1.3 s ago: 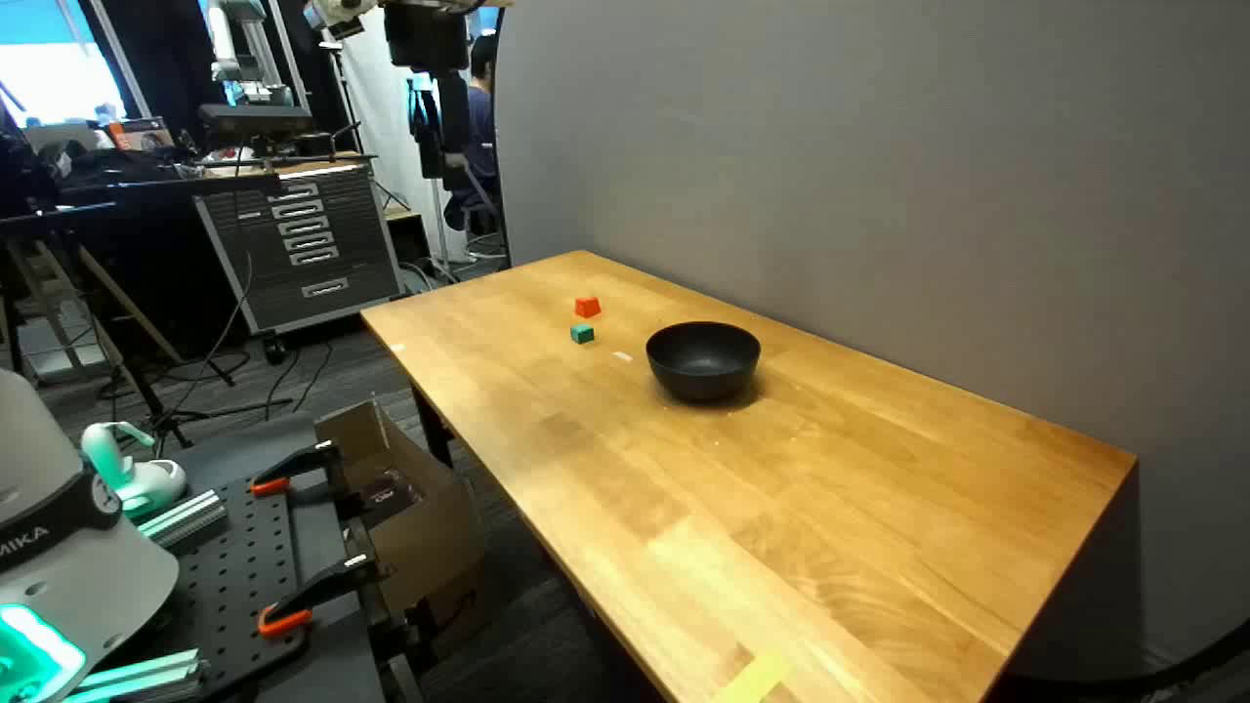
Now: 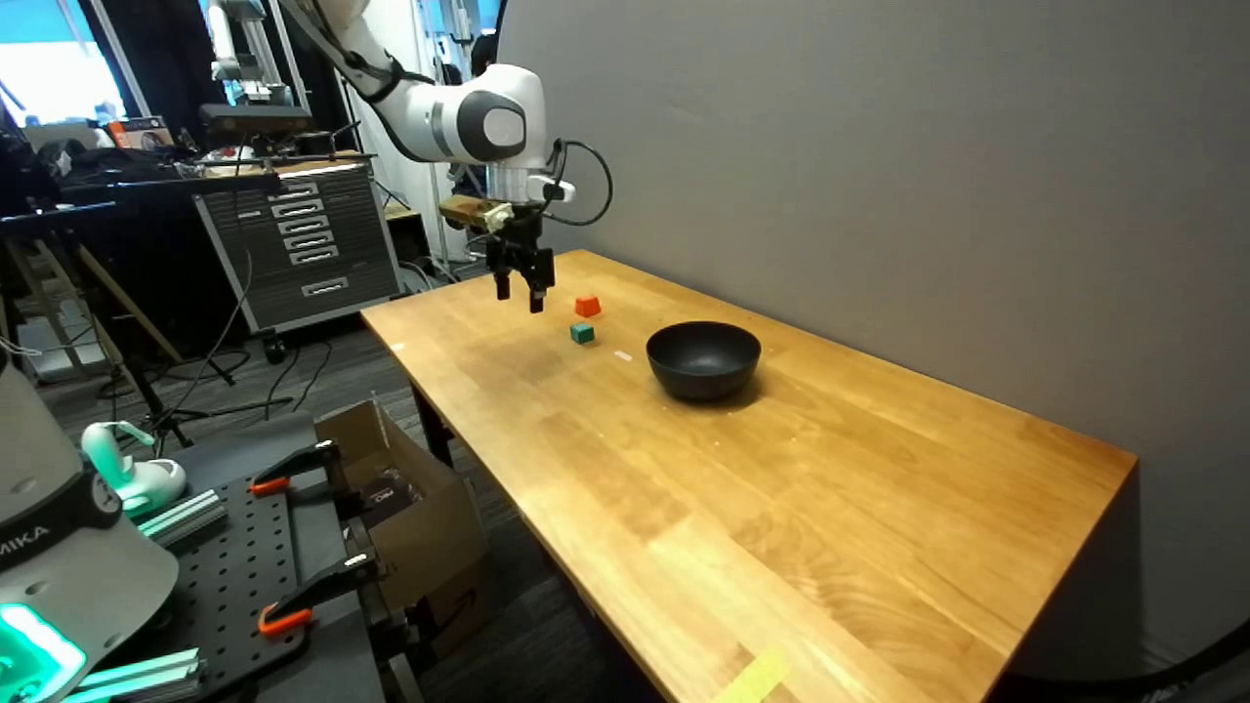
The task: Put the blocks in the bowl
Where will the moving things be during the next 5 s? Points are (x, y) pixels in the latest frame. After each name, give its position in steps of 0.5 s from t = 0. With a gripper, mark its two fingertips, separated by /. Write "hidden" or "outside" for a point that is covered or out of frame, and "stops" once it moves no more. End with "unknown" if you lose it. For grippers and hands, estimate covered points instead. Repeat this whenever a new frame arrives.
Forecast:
green block: (582, 334) (582, 334) (582, 334) (588, 332) (644, 303) (684, 295) (696, 323) (707, 351) (717, 375) stops
gripper: (537, 311)/(505, 299) (568, 334)/(536, 325) (595, 331)/(566, 326) (594, 334)/(581, 331) (658, 296)/(647, 296) (694, 296)/(683, 297) (676, 311)/(655, 308) (596, 288)/(572, 279) (573, 307)/(546, 298) (578, 322)/(549, 313) (587, 317)/(560, 310)

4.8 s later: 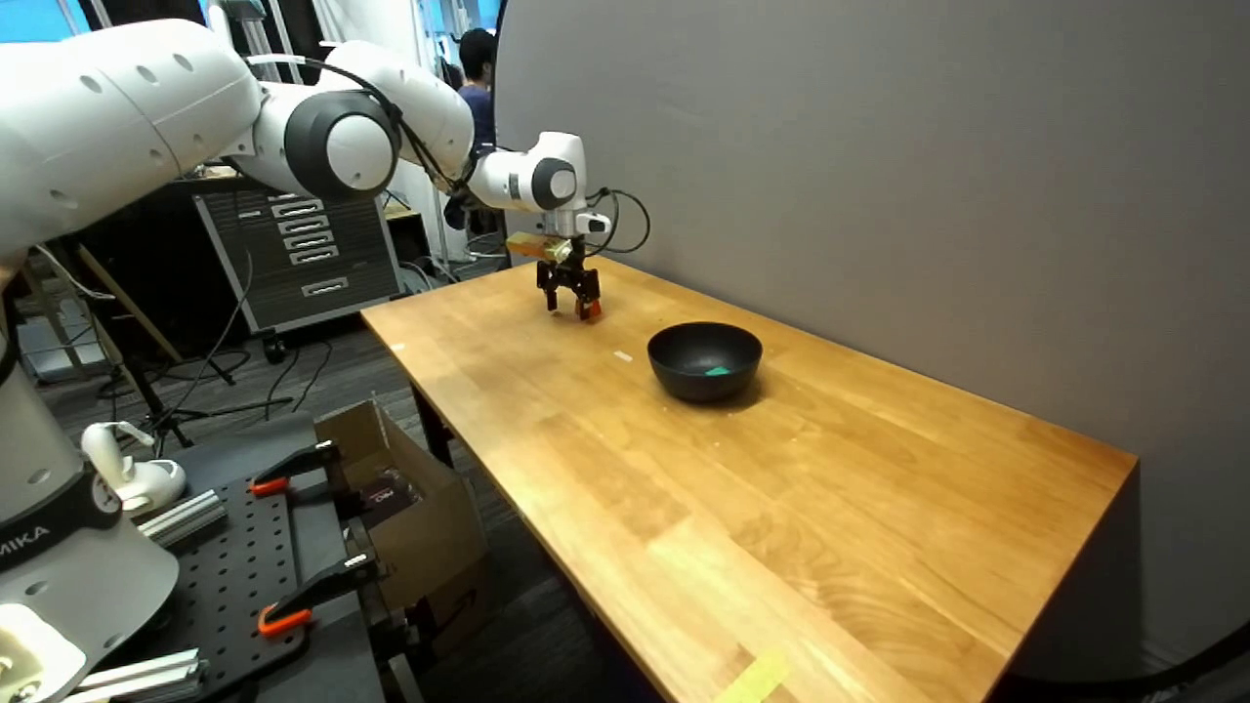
red block: (590, 309) (588, 308) (588, 307) (586, 305) (596, 306) (645, 288) (701, 274) (723, 296) (719, 334) (715, 359) (715, 359)
gripper: (584, 317)/(554, 309) (587, 315)/(571, 312) (593, 314)/(569, 310) (592, 311)/(567, 307) (597, 310)/(581, 308) (642, 296)/(627, 298) (704, 271)/(691, 274) (718, 307)/(708, 308) (706, 304)/(691, 305) (691, 238)/(673, 241) (658, 176)/(641, 180)

